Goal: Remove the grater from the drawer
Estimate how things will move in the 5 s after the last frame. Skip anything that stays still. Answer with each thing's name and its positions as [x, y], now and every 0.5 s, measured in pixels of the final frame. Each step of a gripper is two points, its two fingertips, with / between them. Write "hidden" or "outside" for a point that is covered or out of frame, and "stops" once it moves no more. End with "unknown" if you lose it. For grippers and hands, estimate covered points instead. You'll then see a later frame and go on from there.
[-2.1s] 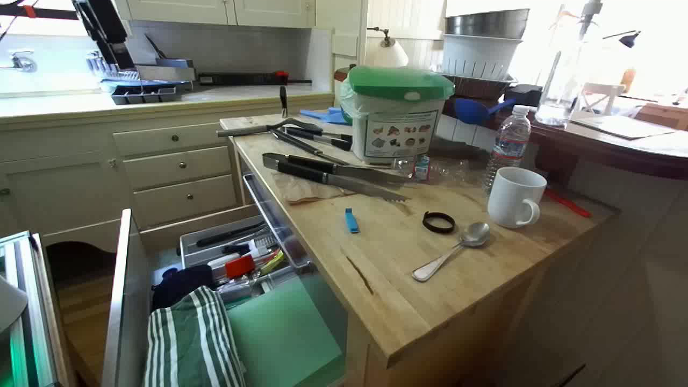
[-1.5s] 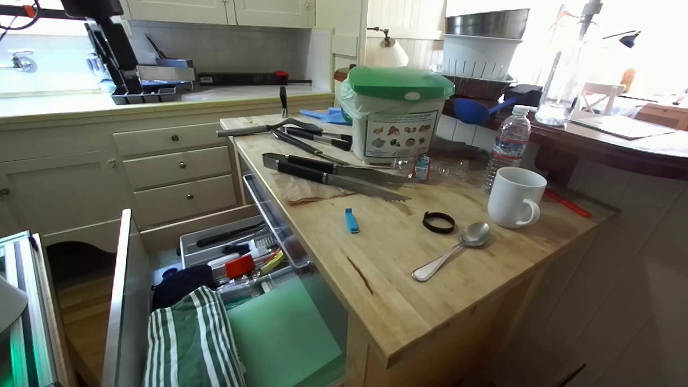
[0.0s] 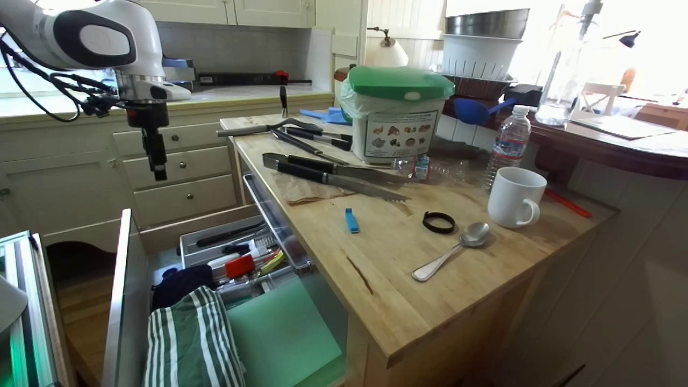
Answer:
gripper: [163, 180]/[157, 172] [176, 189]/[171, 177] [202, 214]/[205, 199] [212, 229]/[217, 218] [194, 251]/[198, 244] [216, 244]/[212, 240] [214, 245]/[209, 241] [213, 247]/[210, 240] [225, 244]/[221, 235] [230, 247]/[227, 236] [236, 250]/[234, 239]

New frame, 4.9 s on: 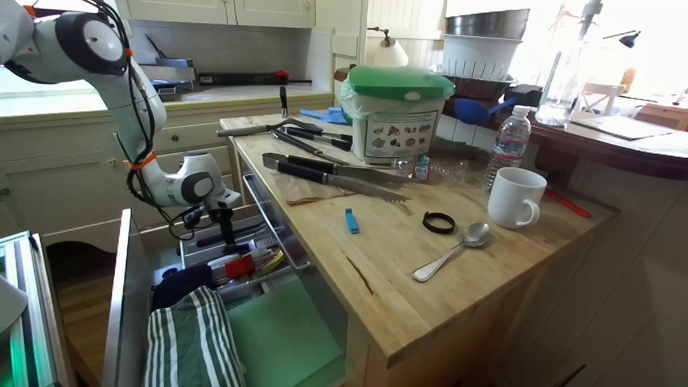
flat metal grater with black handle: [252, 246] [252, 246] [252, 246] [241, 247] [228, 250] [220, 251] [223, 245] [222, 245] [224, 248] [227, 254] [228, 256]
gripper: [235, 250]/[233, 238] [237, 250]/[235, 242] [238, 249]/[237, 245] [225, 251]/[224, 247] [213, 256]/[211, 252] [200, 246]/[195, 244] [202, 226]/[194, 227] [202, 237]/[195, 237] [208, 240]/[204, 237] [211, 245]/[210, 241] [211, 253]/[210, 243]

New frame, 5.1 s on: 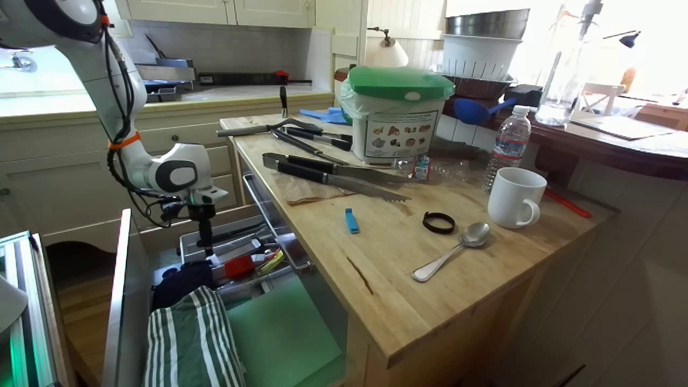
flat metal grater with black handle: [228, 256] [228, 256] [228, 256] [227, 255] [224, 252] [222, 250] [221, 242] [210, 223] [211, 210] [216, 198] [212, 188]
gripper: [210, 254]/[209, 244] [210, 260]/[206, 252] [207, 268]/[202, 260] [206, 270]/[204, 265] [205, 267]/[205, 267] [203, 264]/[203, 264] [204, 257]/[204, 257] [198, 243]/[198, 243] [200, 227]/[200, 227] [216, 210]/[216, 210] [213, 208]/[213, 208]

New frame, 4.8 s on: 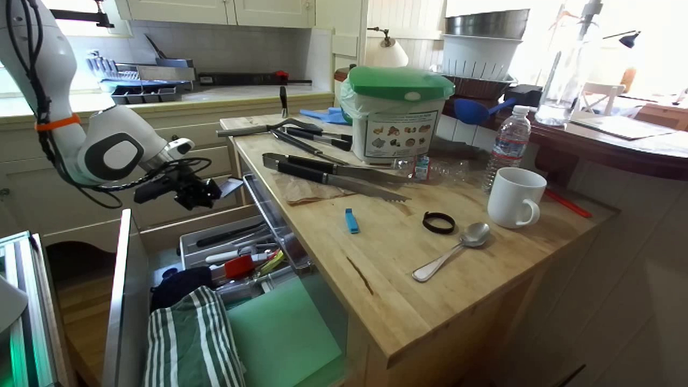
flat metal grater with black handle: [218, 191] [202, 183] [181, 173] [175, 147] [183, 124] [195, 104] [212, 93] [238, 96] [265, 104] [278, 108] [287, 109]
gripper: [213, 209]/[213, 209] [207, 200]/[207, 200] [193, 191]/[193, 191] [189, 164]/[189, 164] [187, 134]/[187, 134] [201, 117]/[201, 117] [206, 113]/[206, 113] [228, 121]/[228, 121] [258, 126]/[258, 126] [269, 136]/[269, 136] [270, 135]/[270, 135]

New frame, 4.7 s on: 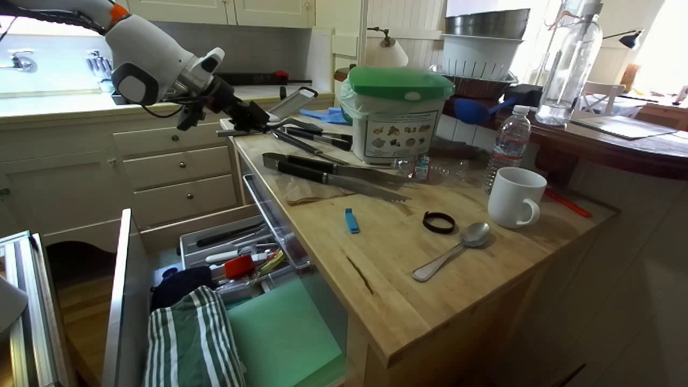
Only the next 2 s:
flat metal grater with black handle: [282, 110] [290, 109] [297, 108] [302, 108] [307, 108]
gripper: [269, 135]/[269, 135] [274, 134]/[274, 134] [288, 127]/[288, 127] [290, 96]/[290, 96] [303, 121]/[303, 121]

